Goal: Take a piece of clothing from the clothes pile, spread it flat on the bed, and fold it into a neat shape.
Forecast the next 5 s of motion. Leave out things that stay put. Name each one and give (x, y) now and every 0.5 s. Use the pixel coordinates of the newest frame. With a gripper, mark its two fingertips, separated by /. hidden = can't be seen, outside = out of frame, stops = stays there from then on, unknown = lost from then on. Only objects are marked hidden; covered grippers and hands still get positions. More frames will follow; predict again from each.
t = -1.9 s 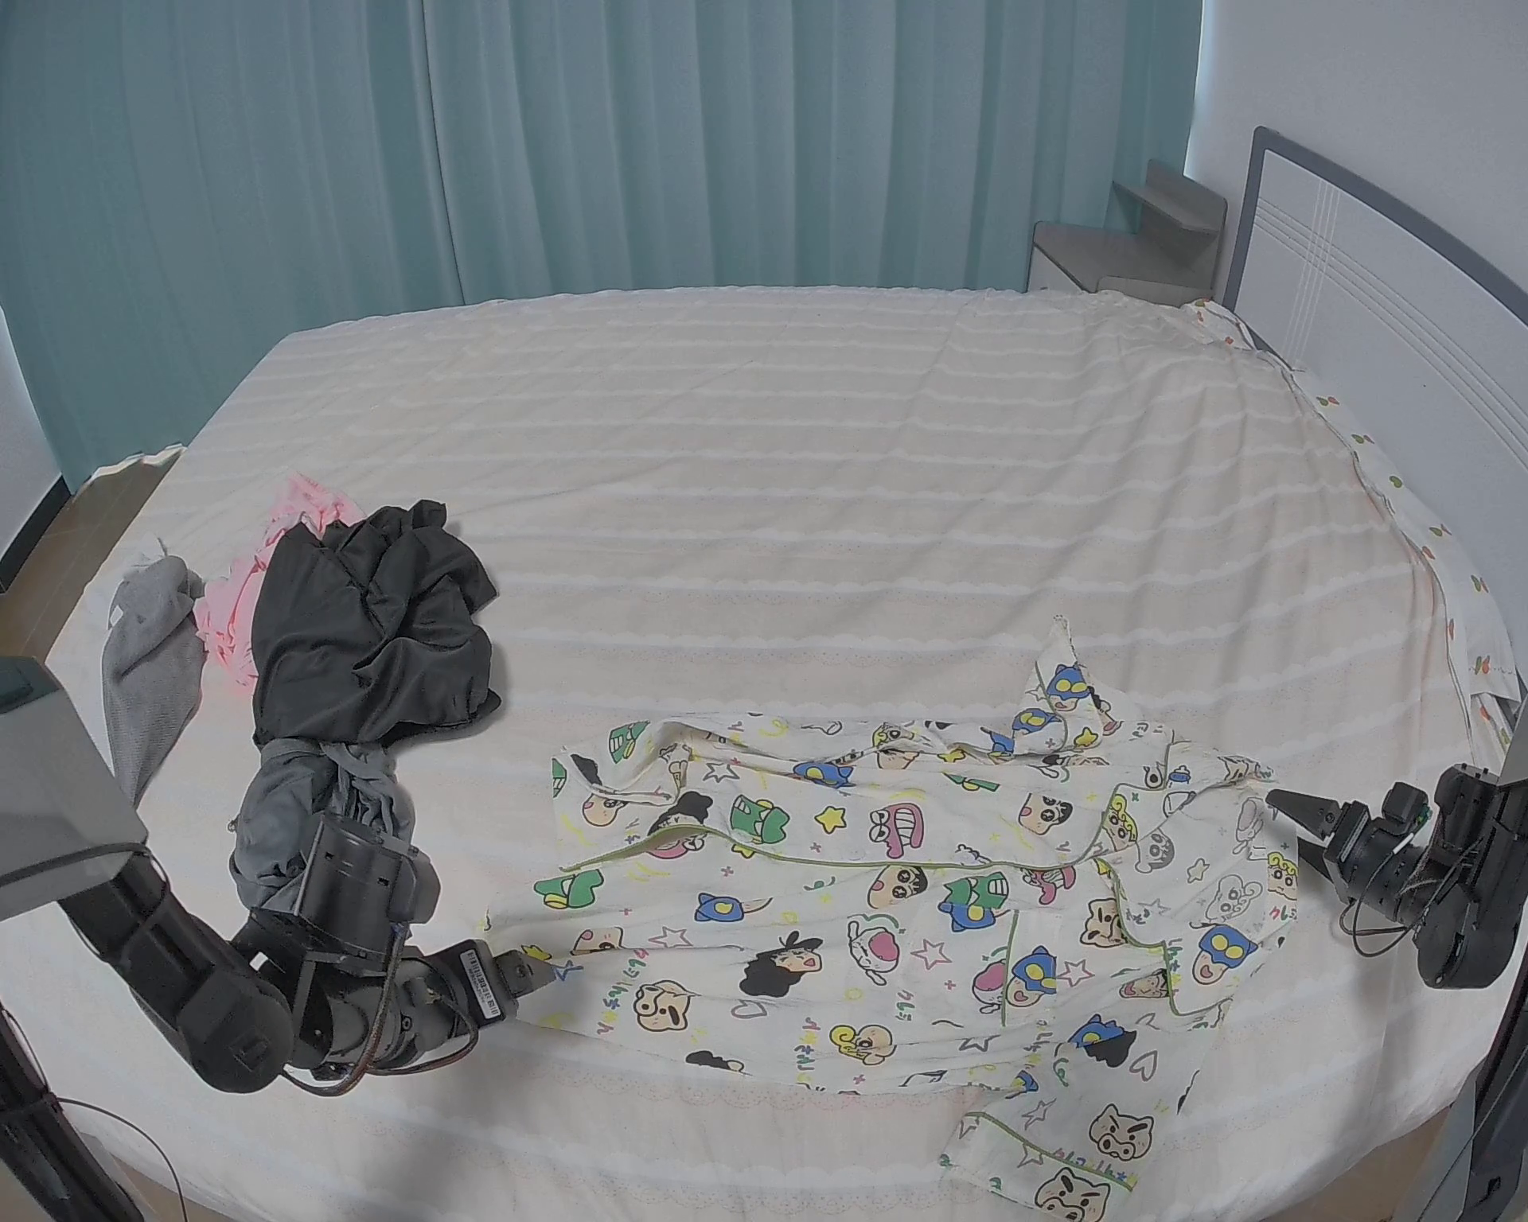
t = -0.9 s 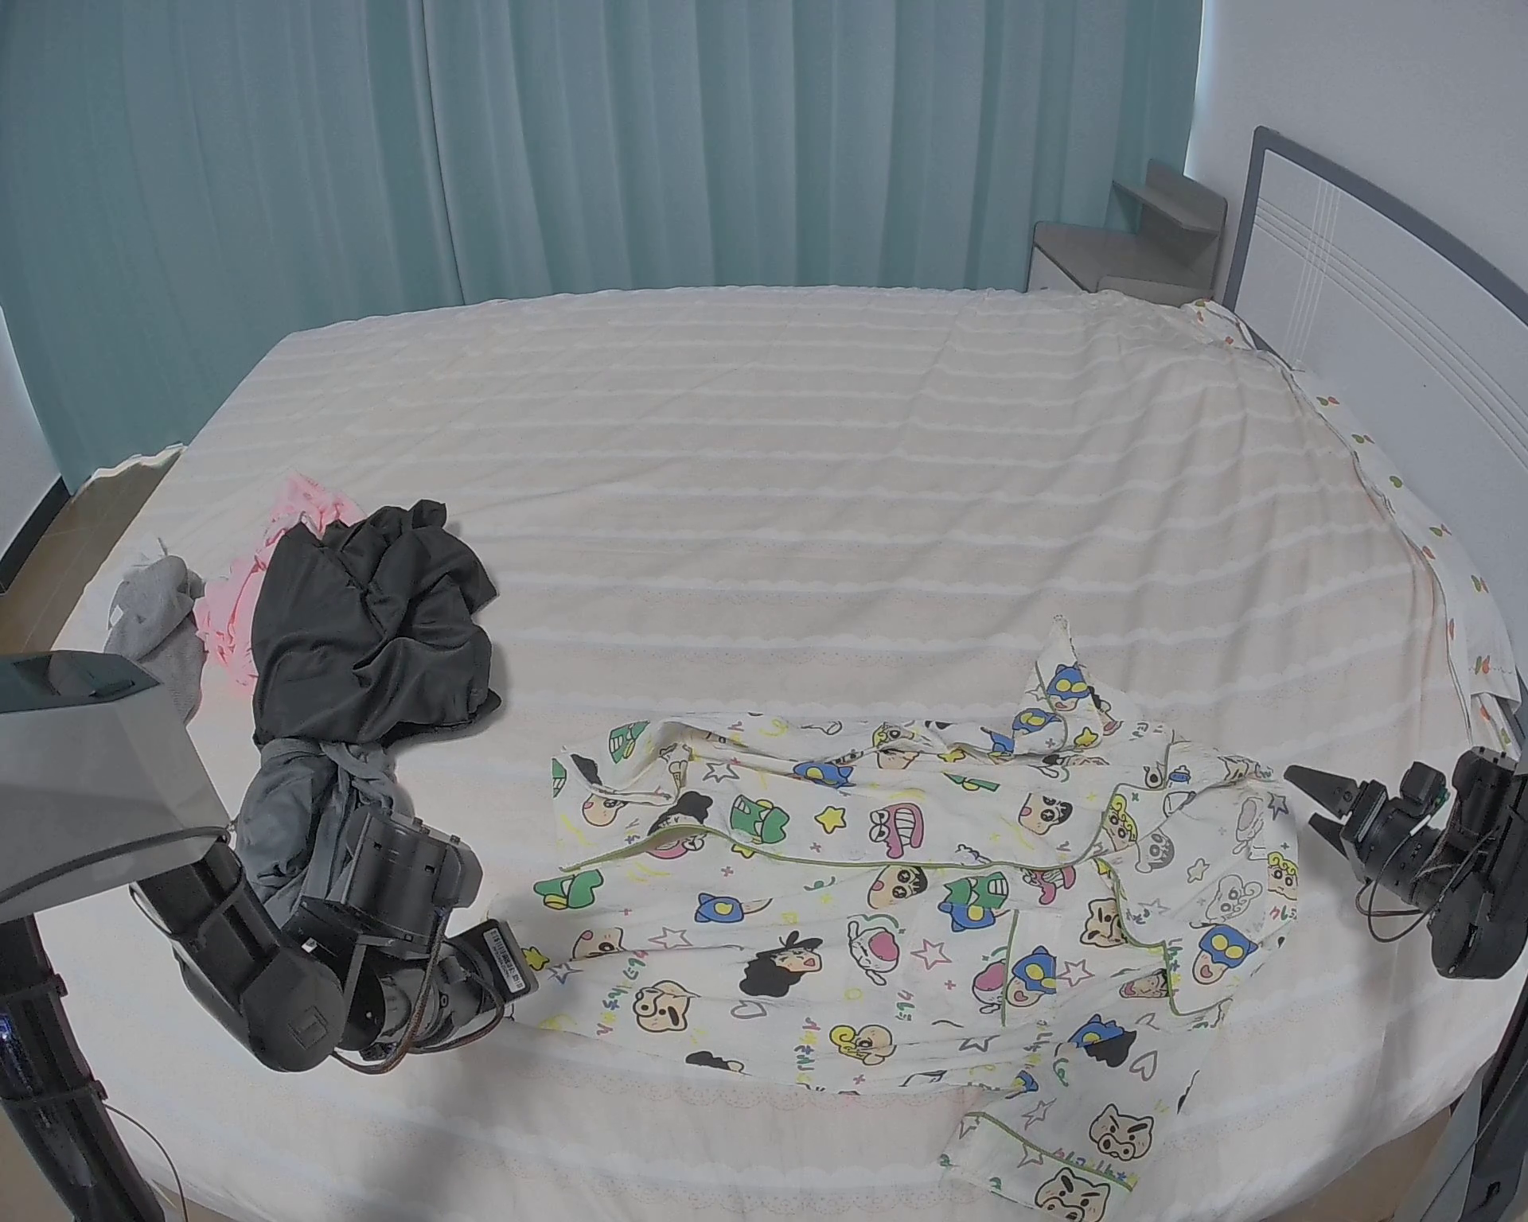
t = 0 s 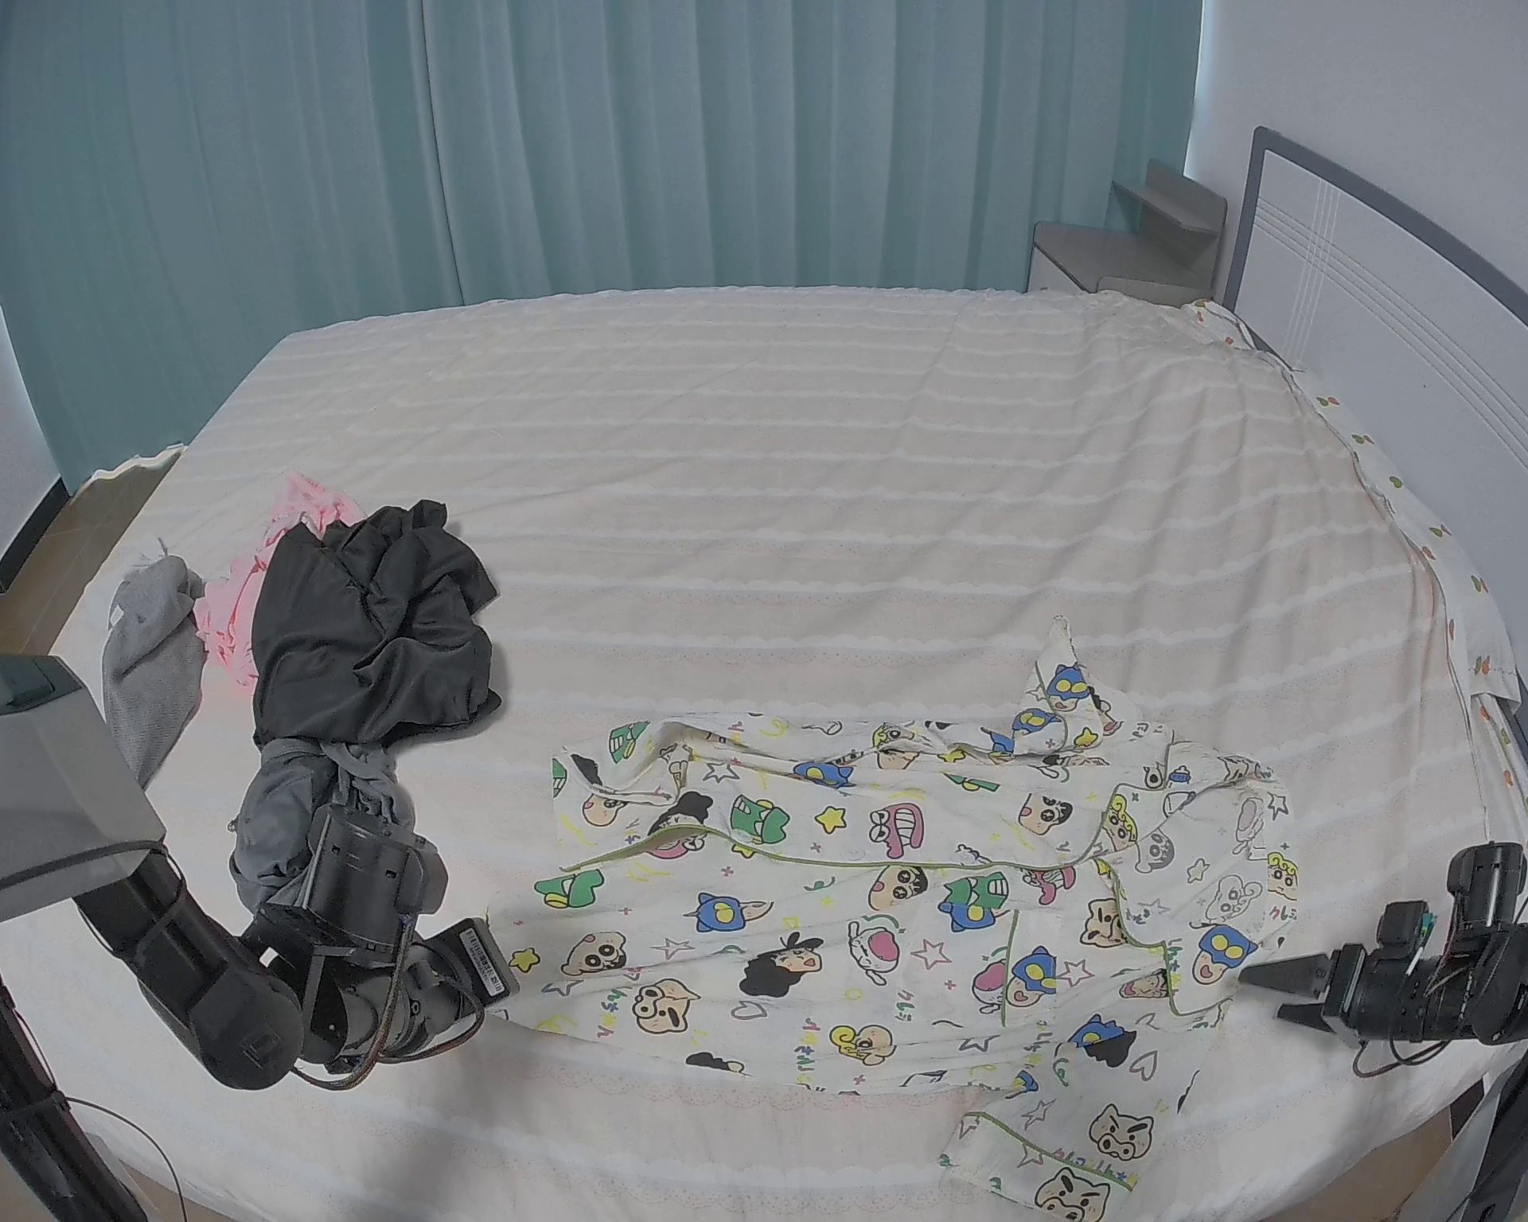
cartoon print pajama shirt: (931, 902) (931, 902) (931, 902) (931, 903) (932, 908) (935, 926) (930, 948) (924, 963) (921, 967) stops
robot's left gripper: (486, 974)/(490, 971) (485, 978)/(490, 975) (486, 977)/(490, 974) (488, 969)/(492, 966) (486, 981)/(490, 979) (497, 1048)/(502, 1047) (507, 1129)/(513, 1128) (510, 1177)/(516, 1177) (505, 1187)/(520, 1187) (452, 1180)/(571, 1166) (470, 1081)/(586, 1047)
robot's right gripper: (1246, 963)/(1285, 997) (1179, 1045)/(1226, 1055) (1141, 1066)/(1198, 1070) (1135, 1057)/(1156, 1061) (1157, 1080)/(1159, 1081) (1216, 1093)/(1219, 1093) (1243, 1097)/(1245, 1096) (1250, 1108)/(1252, 1107) (1254, 1132)/(1257, 1131) (1245, 1114)/(1303, 1102) (1290, 979)/(1339, 987)

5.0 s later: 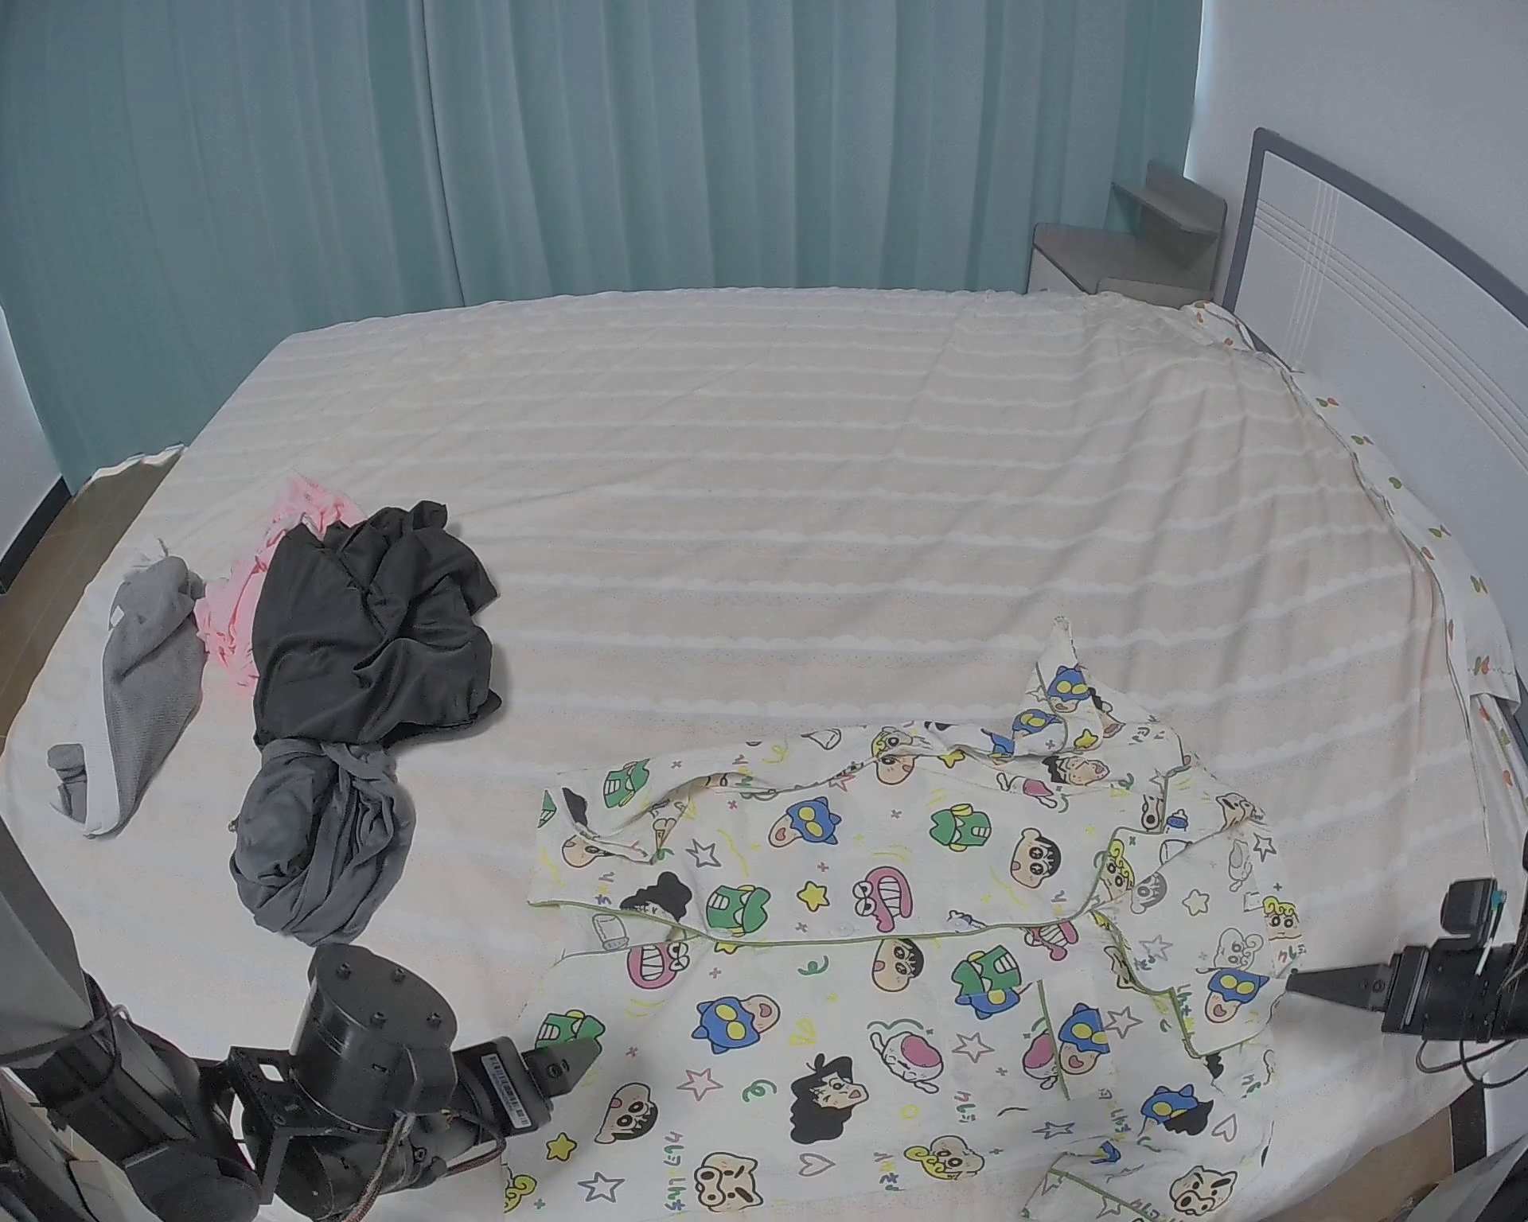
robot's left gripper: (470, 1081)/(586, 1047) (472, 1007)/(592, 968) (499, 938)/(629, 904) (567, 815)/(693, 790) (558, 783)/(676, 774) (536, 693)/(649, 689) (517, 660)/(627, 650) (560, 789)/(675, 809) (550, 791)/(667, 818) (552, 787)/(665, 828) (503, 661)/(611, 698)
robot's right gripper: (1290, 979)/(1339, 987) (1278, 831)/(1305, 878) (1273, 833)/(1301, 879) (1271, 841)/(1300, 885) (1271, 849)/(1300, 891) (1273, 851)/(1301, 892) (1273, 852)/(1301, 893) (1272, 856)/(1300, 897) stops

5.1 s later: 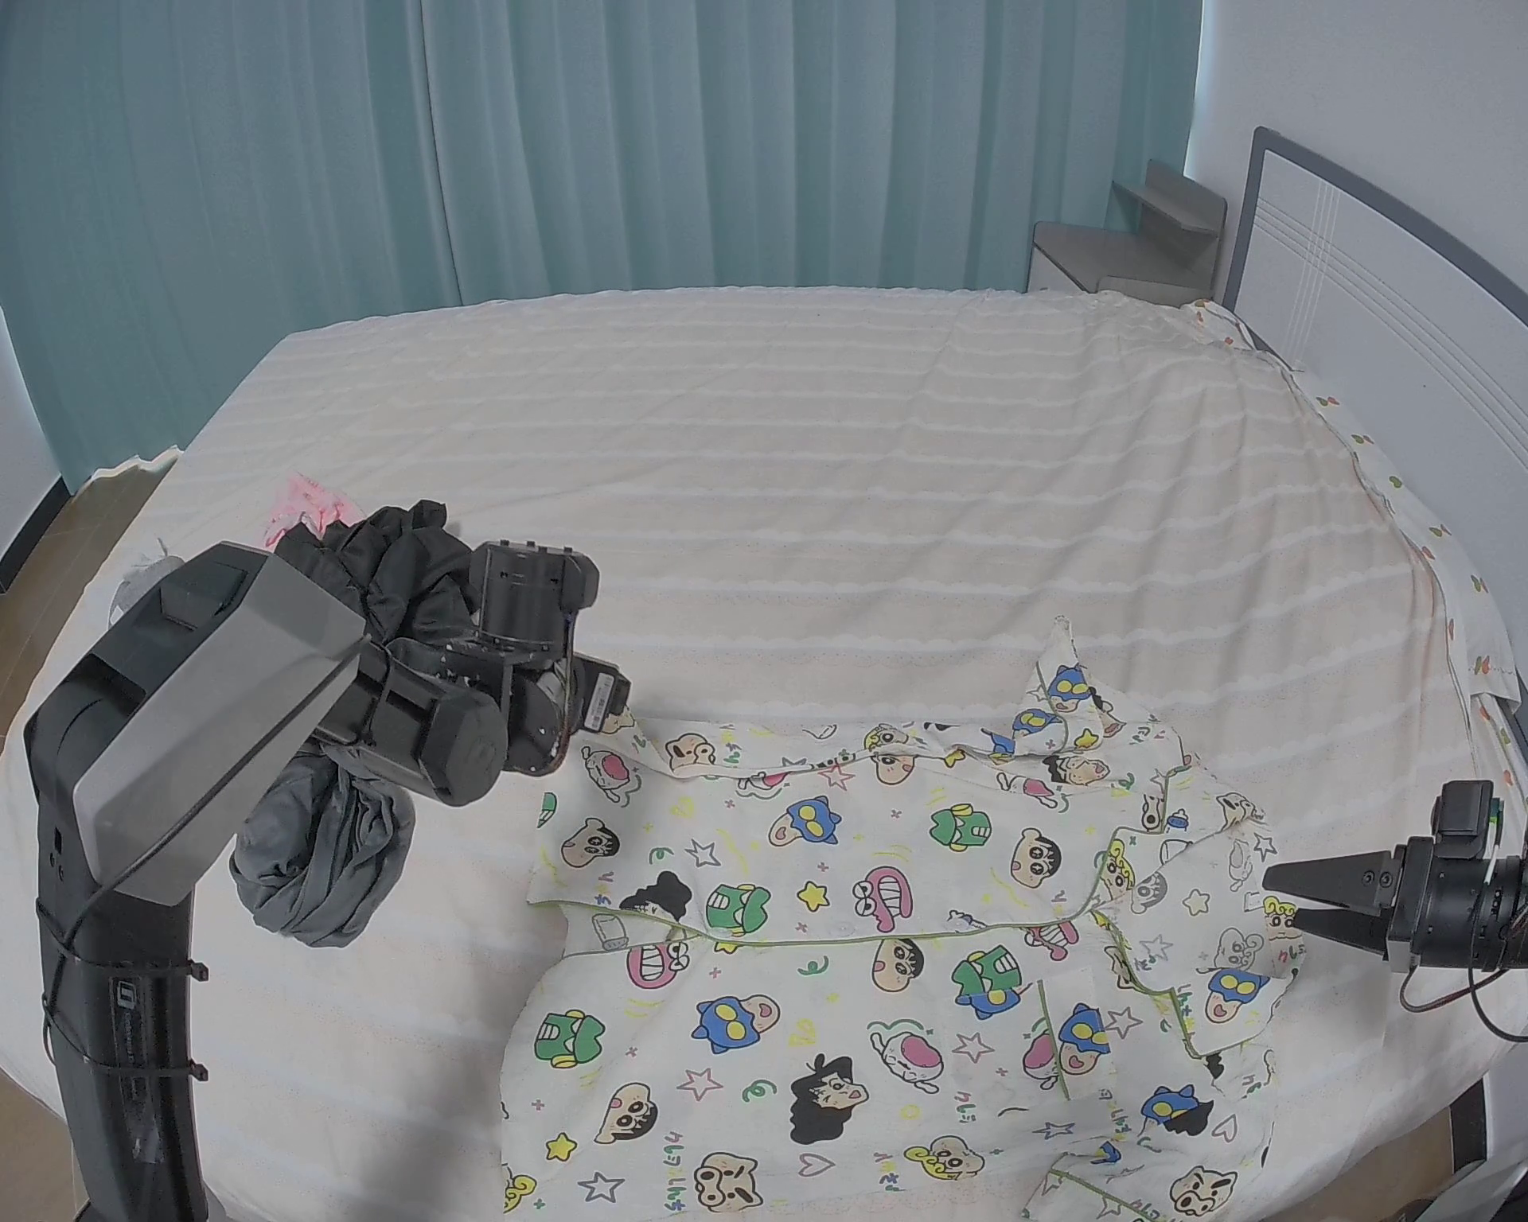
robot's left gripper: (487, 636)/(596, 668) (439, 644)/(546, 651) (573, 711)/(699, 727) (638, 784)/(760, 808) (611, 691)/(725, 688) (536, 588)/(640, 545) (480, 689)/(588, 632) (470, 885)/(563, 806) (473, 948)/(559, 868) stops
robot's right gripper: (1269, 867)/(1297, 906) (1266, 870)/(1295, 909) (1266, 872)/(1295, 910) (1266, 873)/(1295, 911) (1265, 875)/(1295, 913) (1264, 863)/(1294, 902) (1242, 724)/(1291, 779) (1178, 626)/(1241, 680) (1117, 688)/(1184, 731) (1135, 723)/(1146, 731) (1174, 692)/(1177, 695)

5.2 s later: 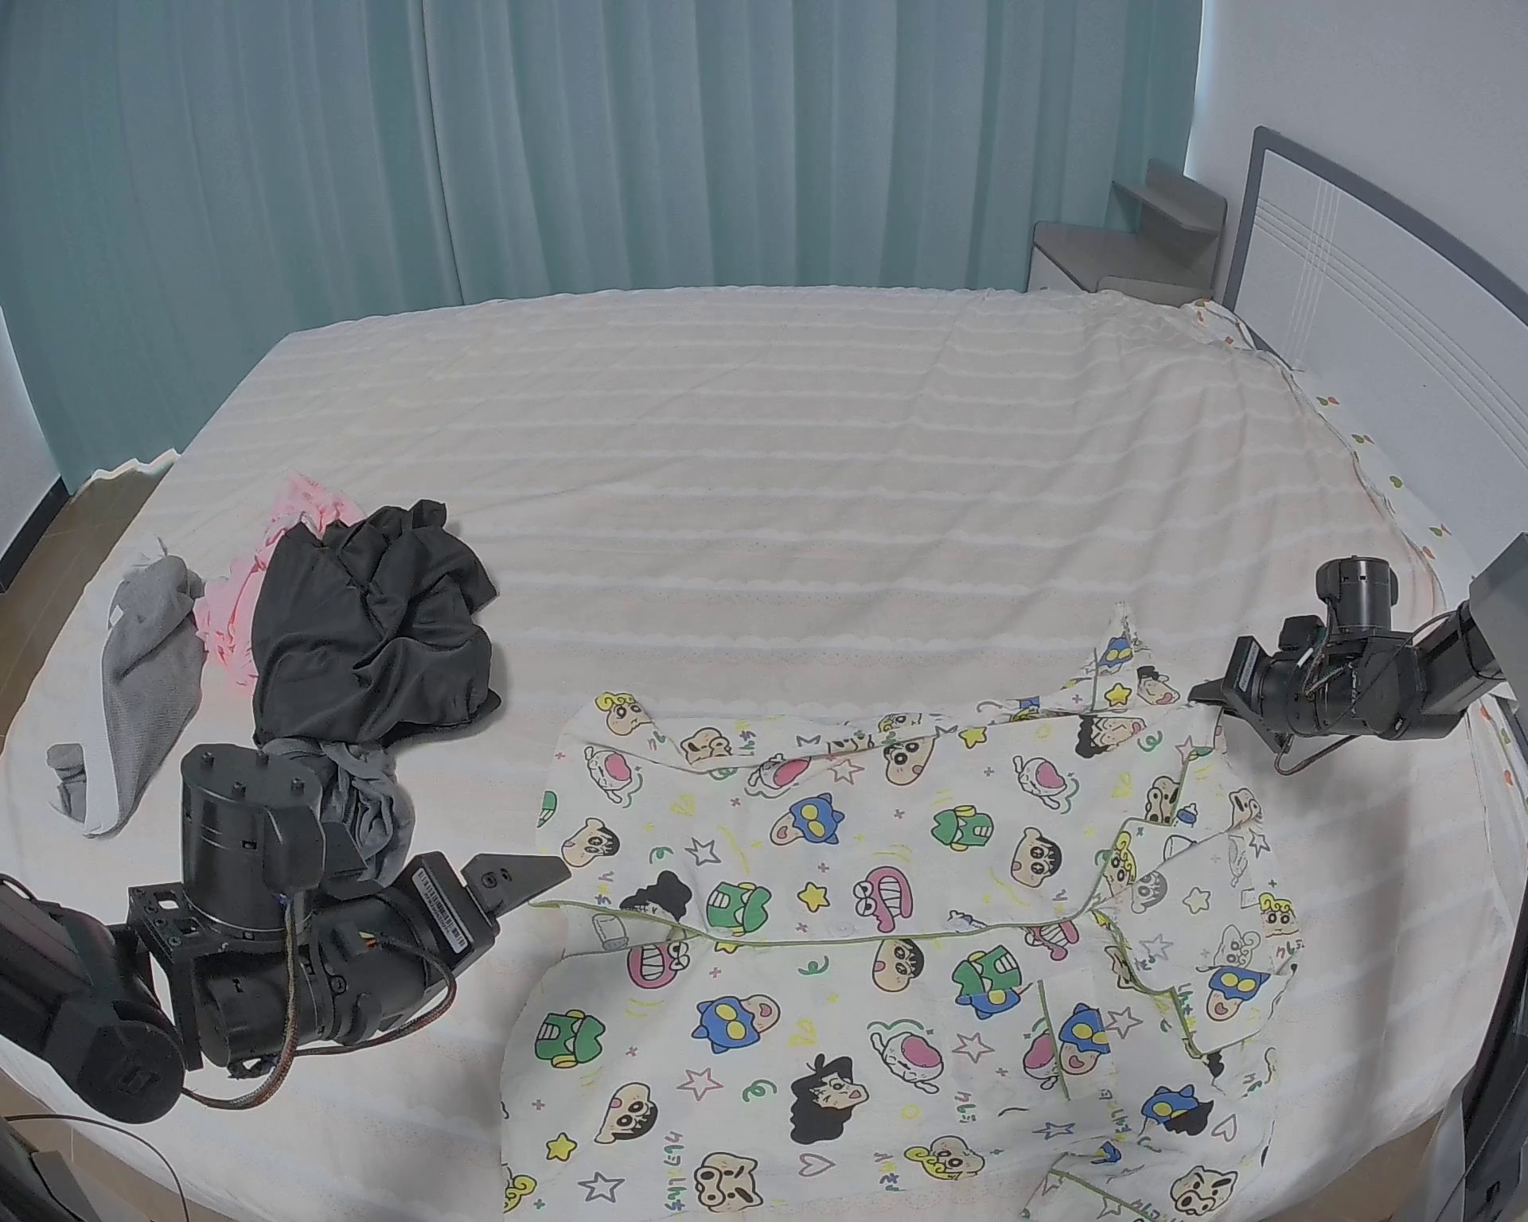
robot's right gripper: (1192, 686)/(1194, 688) (1209, 697)/(1212, 700) (1201, 653)/(1246, 700) (1138, 572)/(1186, 650) (1064, 621)/(1124, 697) (1053, 646)/(1115, 720) (1050, 651)/(1114, 724) (1051, 554)/(1110, 629) (1047, 560)/(1107, 634) (1055, 645)/(1123, 715) (1025, 606)/(1091, 675)

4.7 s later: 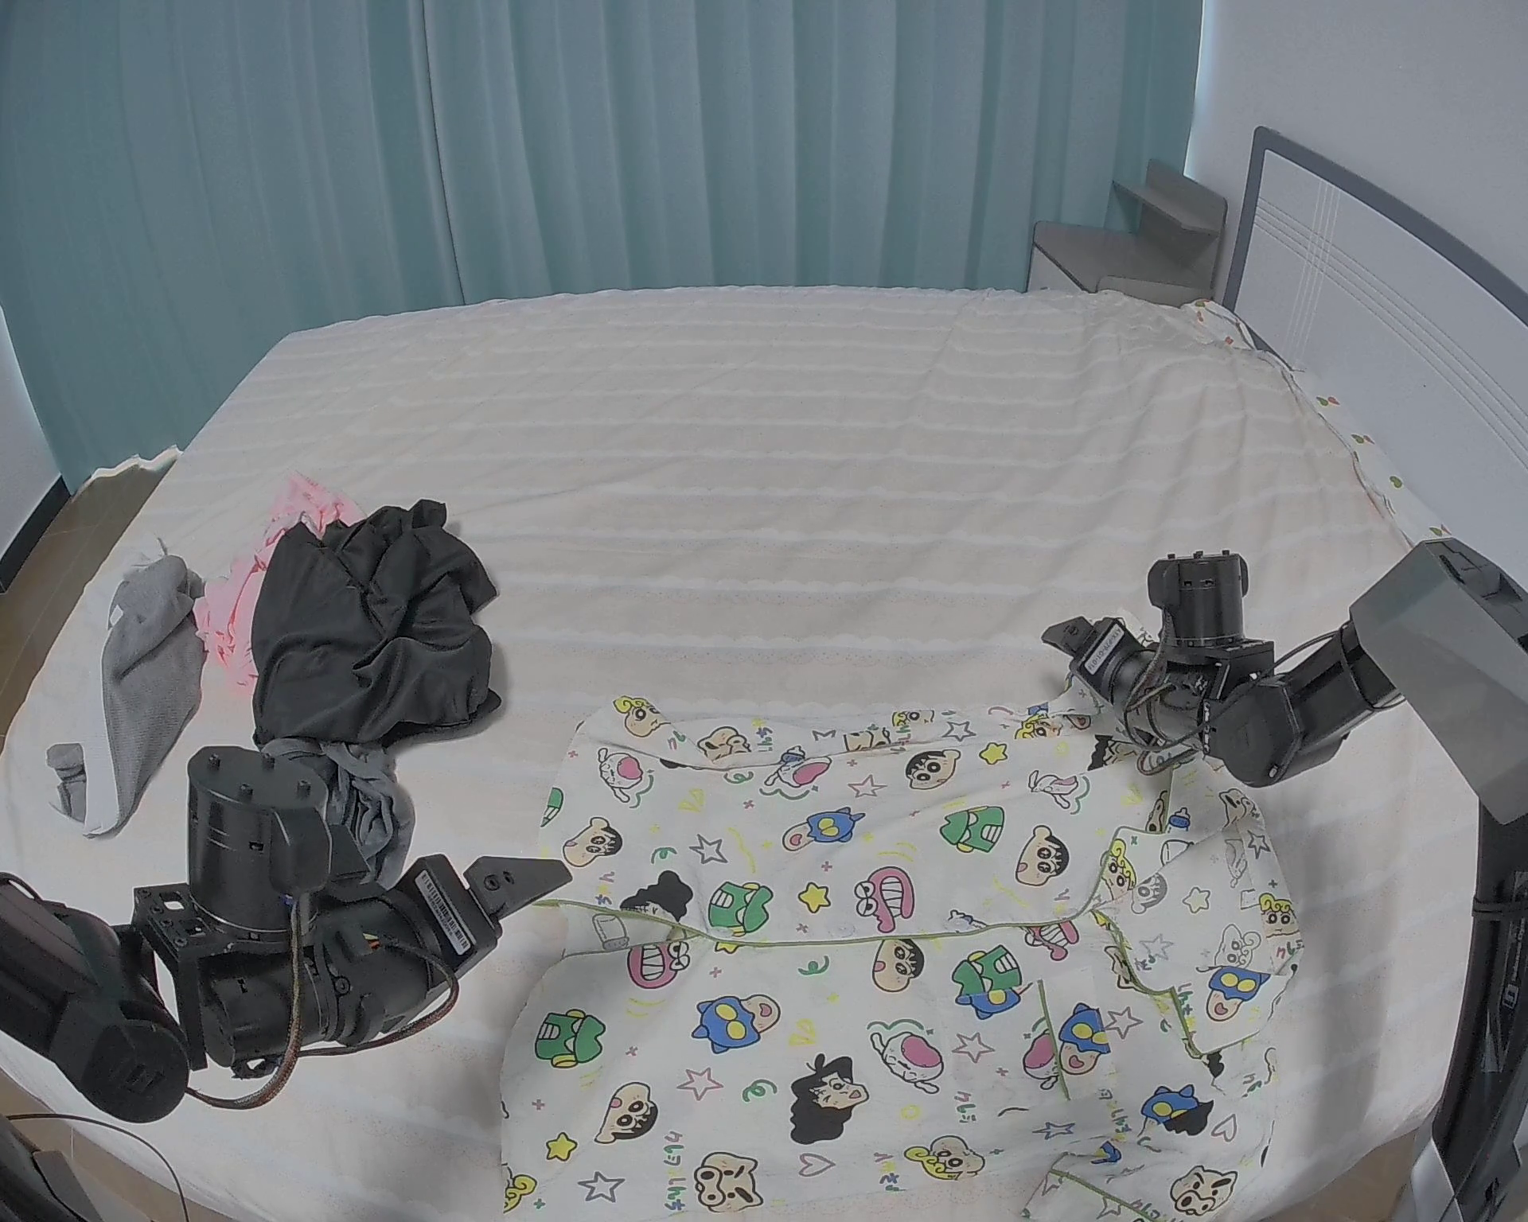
robot's left gripper: (471, 951)/(557, 871) (470, 954)/(556, 875) (470, 955)/(556, 875) (470, 954)/(556, 874) (470, 955)/(556, 875) (472, 953)/(558, 873) (535, 821)/(628, 731) (616, 744)/(709, 665) (647, 759)/(730, 684) (617, 668)/(686, 587) (536, 624)/(598, 537)
robot's right gripper: (1048, 627)/(1114, 697) (1021, 569)/(1086, 641) (1040, 615)/(1110, 679) (1013, 616)/(1086, 676) (957, 559)/(1023, 627) (1062, 557)/(1120, 631) (1141, 621)/(1198, 703) (1227, 632)/(1265, 723) (1251, 658)/(1282, 749) (1243, 666)/(1275, 756) (1246, 674)/(1278, 763)

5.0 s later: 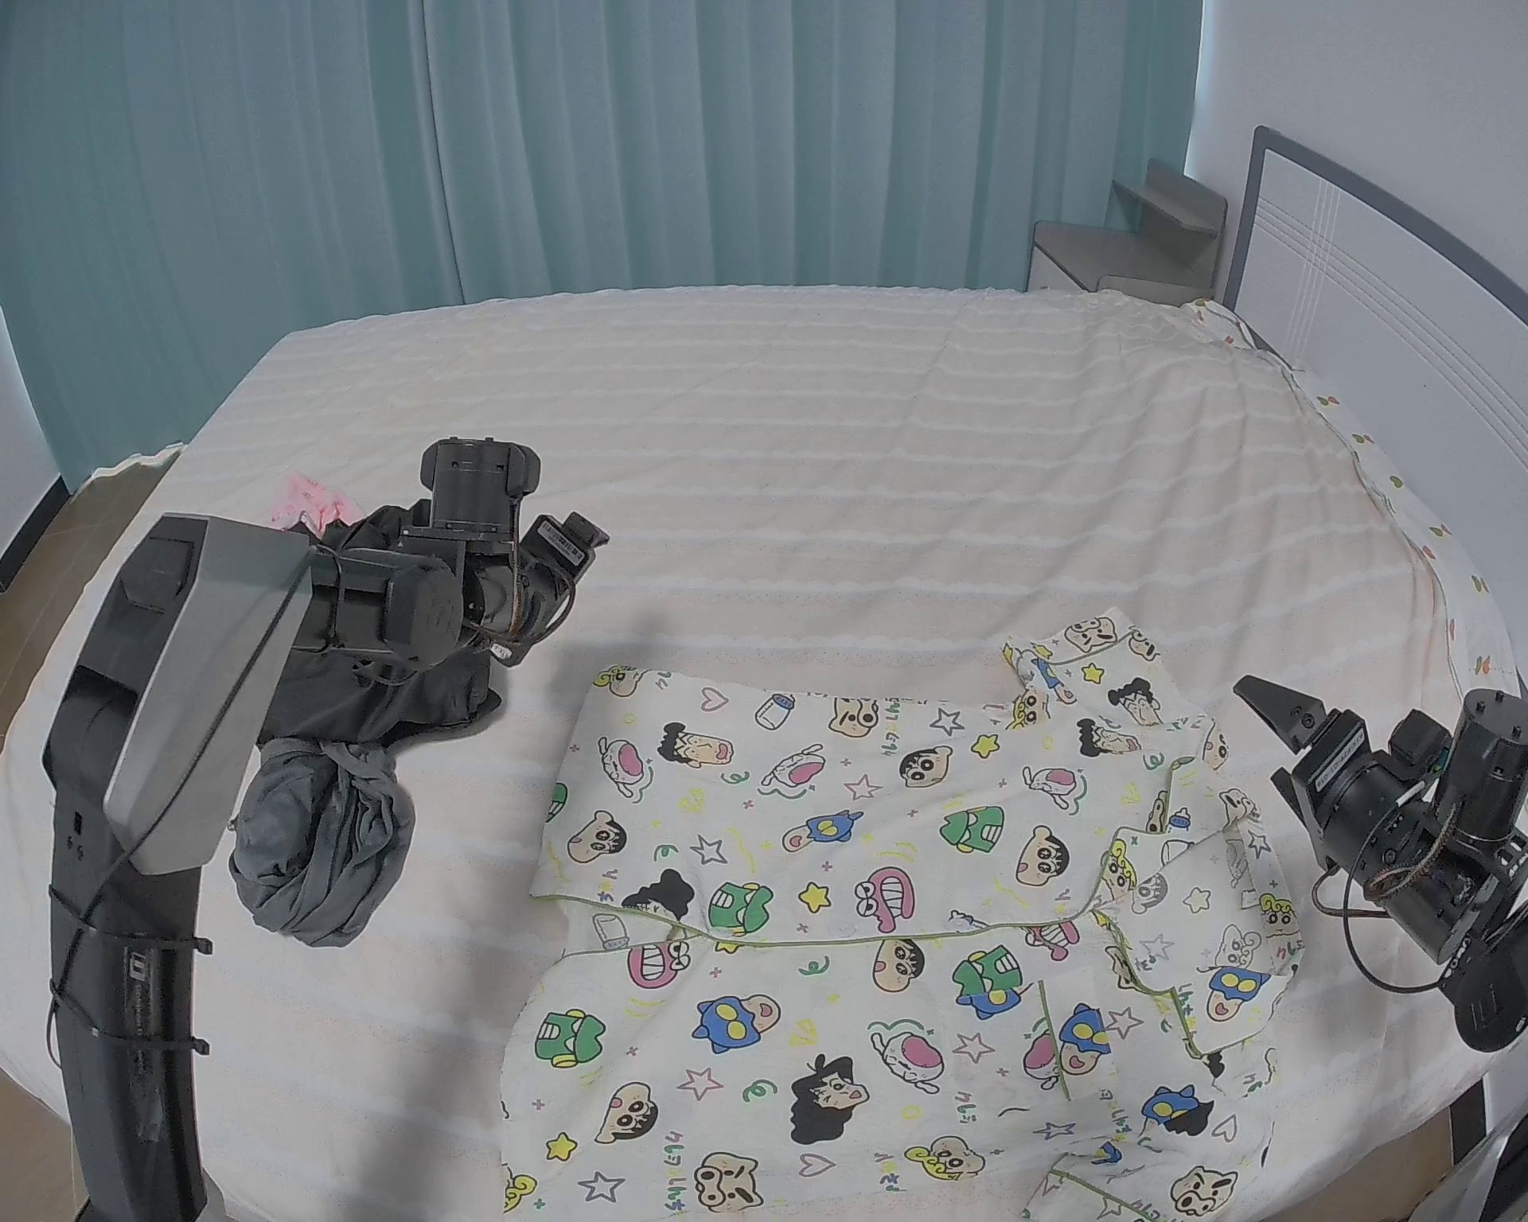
cartoon print pajama shirt: (914, 940) (914, 940) (909, 881) (903, 819) (902, 803) stops
robot's left gripper: (536, 624)/(598, 537) (504, 757)/(581, 662) (520, 953)/(602, 857) (525, 1022)/(615, 940) (534, 1046)/(630, 973) (536, 1056)/(633, 985) (538, 1051)/(635, 980) (538, 1051)/(634, 979) stops
robot's right gripper: (1246, 674)/(1278, 763) (1243, 717)/(1291, 789) (1250, 772)/(1312, 821) (1246, 805)/(1309, 846) (1198, 940)/(1270, 961) (1167, 1030)/(1240, 1027) (1124, 1025)/(1197, 1028) (1101, 1026)/(1177, 1036) (1143, 1045)/(1147, 1045) (1183, 1059)/(1187, 1059) (1193, 1062)/(1196, 1062)

